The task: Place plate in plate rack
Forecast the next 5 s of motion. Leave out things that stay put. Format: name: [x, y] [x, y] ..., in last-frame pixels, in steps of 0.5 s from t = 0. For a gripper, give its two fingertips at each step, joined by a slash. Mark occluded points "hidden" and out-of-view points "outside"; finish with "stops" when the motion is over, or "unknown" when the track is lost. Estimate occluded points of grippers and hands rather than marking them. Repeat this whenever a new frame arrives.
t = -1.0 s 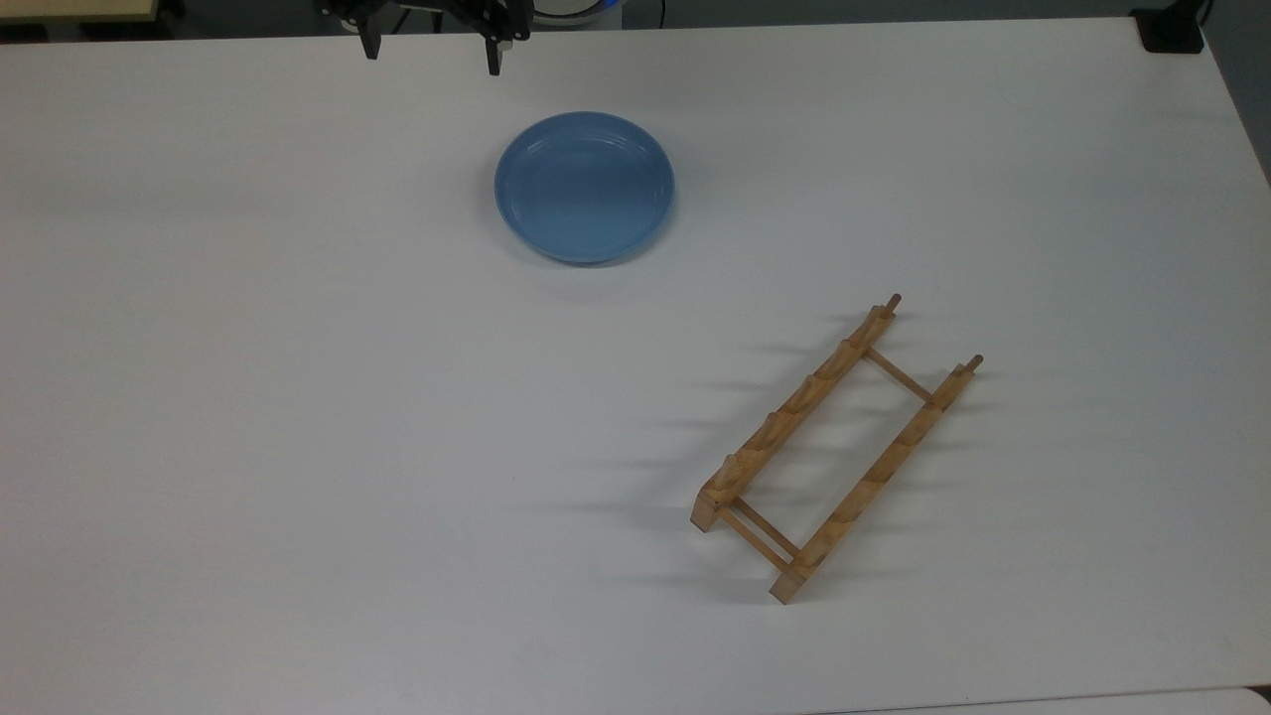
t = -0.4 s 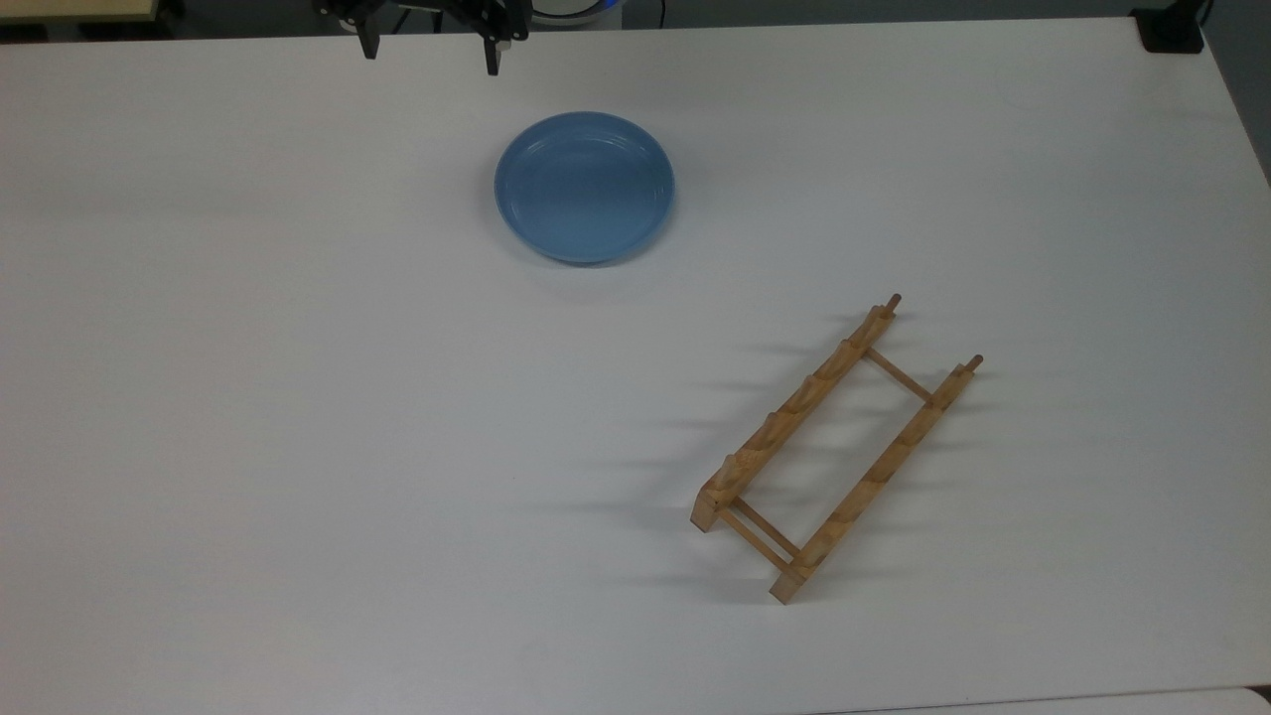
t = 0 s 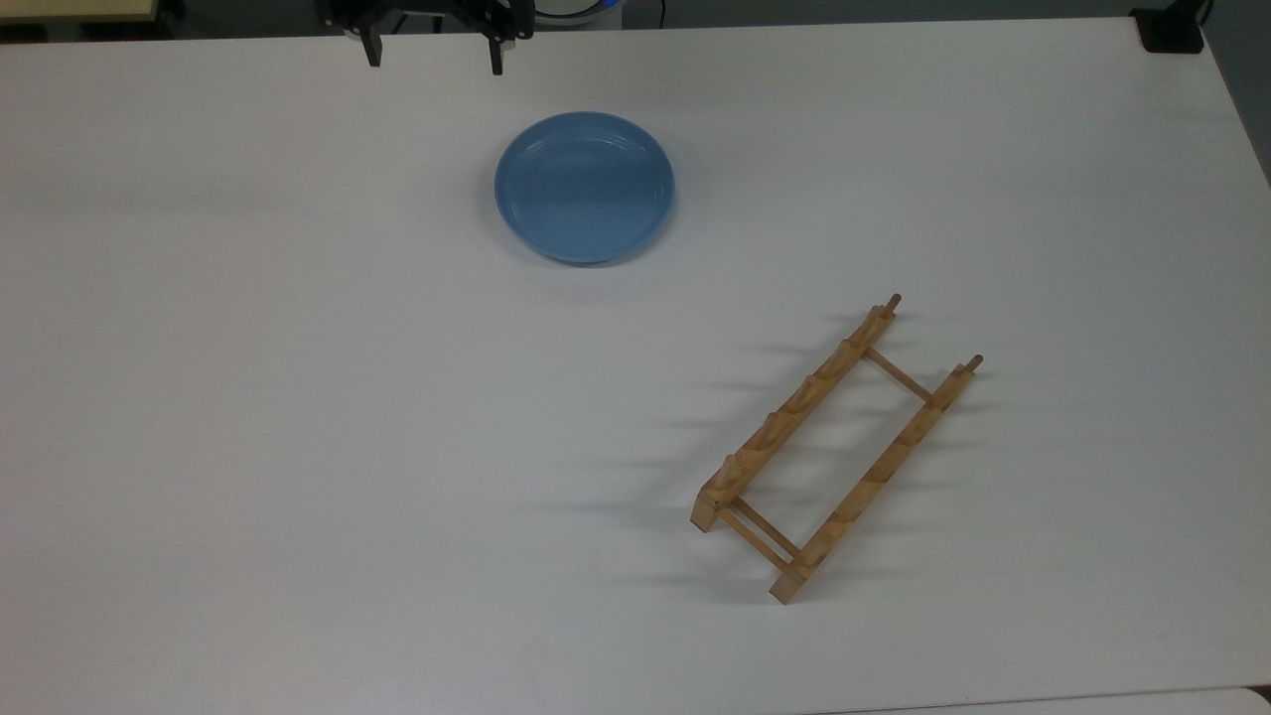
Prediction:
blue plate: [584, 189] [584, 189] [584, 189] [584, 189] [584, 189] [588, 190] [599, 197] [607, 200] [680, 199] [795, 245] [853, 311]
gripper: [385, 60]/[495, 68] [423, 119]/[523, 101] [461, 193]/[529, 165] [492, 229]/[535, 208] [499, 237]/[535, 218] [512, 239]/[528, 231] [516, 239]/[520, 237] [509, 228]/[513, 226] [566, 198]/[570, 196] [671, 217]/[677, 217] [722, 246]/[727, 247]

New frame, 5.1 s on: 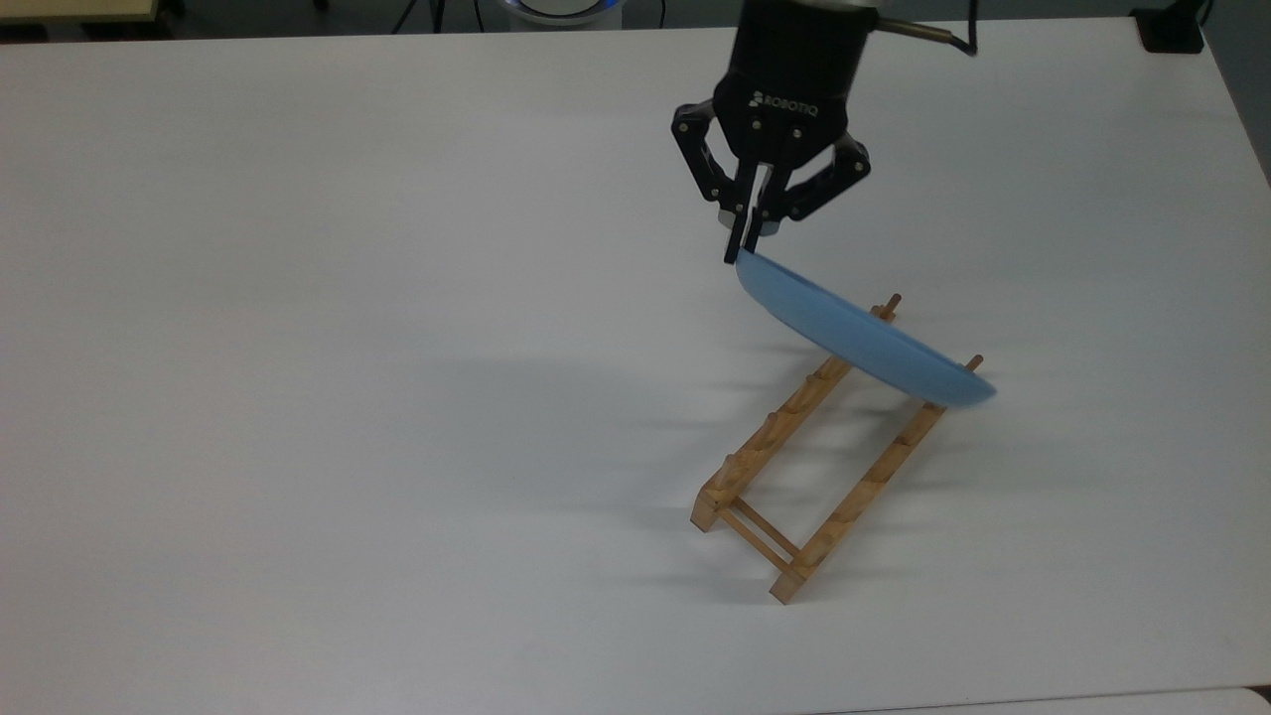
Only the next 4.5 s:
blue plate: [864, 332] [850, 390] [847, 410] [843, 416] [841, 423] stops
gripper: [730, 257]/[736, 258] [725, 306]/[730, 308] [733, 331]/[738, 333] [736, 344]/[741, 346] [731, 355]/[747, 362] [712, 342]/[773, 369] [717, 300]/[820, 342] [670, 214]/[782, 248] [531, 107]/[646, 125] [402, 27]/[514, 46]

